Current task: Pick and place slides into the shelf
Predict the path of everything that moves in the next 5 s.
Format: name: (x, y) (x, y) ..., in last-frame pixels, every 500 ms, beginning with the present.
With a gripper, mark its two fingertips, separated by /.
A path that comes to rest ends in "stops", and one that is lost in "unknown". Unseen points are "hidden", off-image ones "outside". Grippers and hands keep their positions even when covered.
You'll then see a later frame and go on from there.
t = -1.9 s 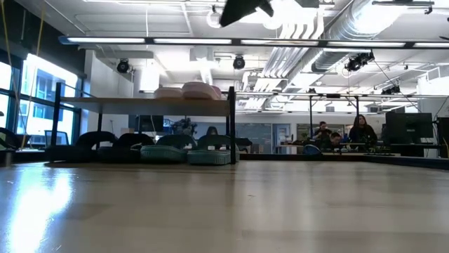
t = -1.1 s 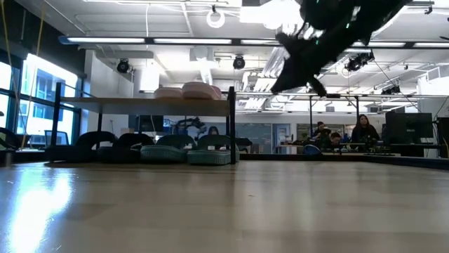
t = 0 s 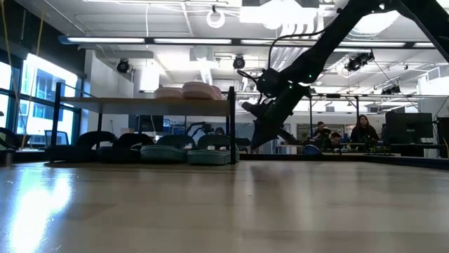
robot's left gripper: outside outside outside outside outside outside outside (157, 22)/(160, 20) (158, 54)/(161, 55) (161, 71)/(163, 73) (162, 76)/(163, 79)
robot's right gripper: (250, 148)/(250, 148) (239, 154)/(239, 154) (236, 155)/(236, 155) (231, 150)/(231, 150) (231, 150)/(231, 150) (235, 145)/(235, 145) (251, 123)/(251, 123) (254, 78)/(254, 78) stops

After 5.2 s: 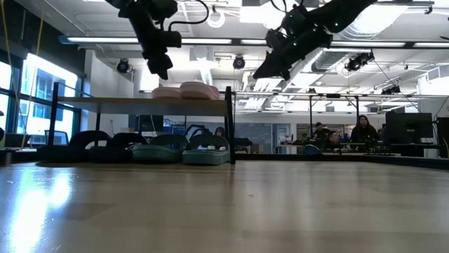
pink slide sandal: (169, 93) (169, 93) (169, 93) (169, 93) (169, 93) (165, 91) (156, 82) (158, 85) (160, 88) stops
robot's left gripper: (161, 71)/(163, 77) (166, 80)/(166, 88) (171, 76)/(170, 83) (166, 85)/(164, 93) (169, 88)/(168, 92) (164, 88)/(164, 89) (164, 80)/(164, 80) (167, 87)/(167, 87) (165, 89)/(165, 89) (165, 88)/(164, 91) (166, 84)/(161, 92)

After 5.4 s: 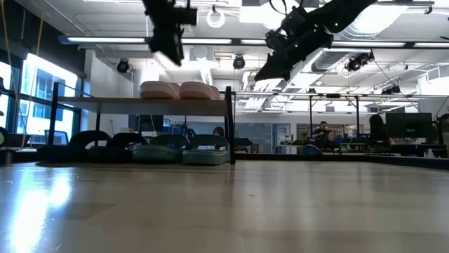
robot's left gripper: (180, 58)/(178, 66) (198, 75)/(194, 83) (200, 84)/(198, 91) (199, 87)/(198, 88) (194, 86)/(194, 87) (194, 84)/(194, 84) (196, 78)/(196, 78) (191, 82)/(191, 82) (193, 81)/(193, 84) (194, 79)/(194, 84) (194, 77)/(193, 83)

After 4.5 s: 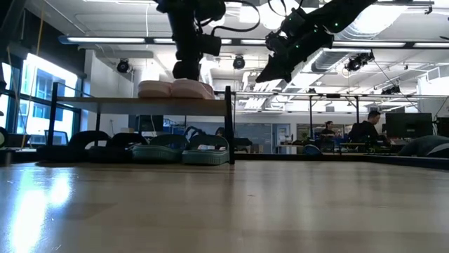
robot's left gripper: (194, 79)/(194, 84) (194, 77)/(193, 83) (181, 57)/(183, 64) (147, 69)/(150, 69) (125, 78)/(126, 79) (132, 96)/(132, 96) (142, 97)/(142, 97) (146, 97)/(146, 97) (144, 97)/(145, 97) (142, 77)/(143, 77) (166, 21)/(166, 21)
robot's right gripper: (256, 81)/(256, 81) (256, 81)/(256, 81) (255, 80)/(255, 80) (243, 64)/(243, 64) (239, 70)/(239, 70) (239, 72)/(239, 72) (240, 73)/(240, 73) (240, 73)/(240, 73) (241, 74)/(241, 74) (241, 74)/(241, 74) (264, 39)/(264, 39)

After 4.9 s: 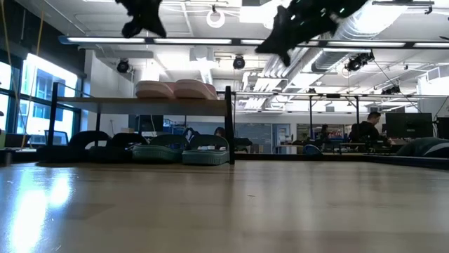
robot's left gripper: (163, 36)/(163, 35) outside outside outside outside outside outside outside outside (113, 8)/(113, 8) (115, 41)/(115, 41)
robot's right gripper: (254, 52)/(254, 52) (308, 9)/(308, 9) outside outside outside outside outside outside outside (352, 1)/(352, 1) (346, 45)/(346, 45)

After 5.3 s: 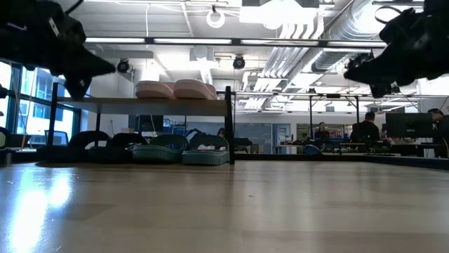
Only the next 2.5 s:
robot's left gripper: (116, 70)/(116, 70) (108, 99)/(108, 99) stops
robot's right gripper: (344, 75)/(344, 75) (345, 97)/(345, 97) stops

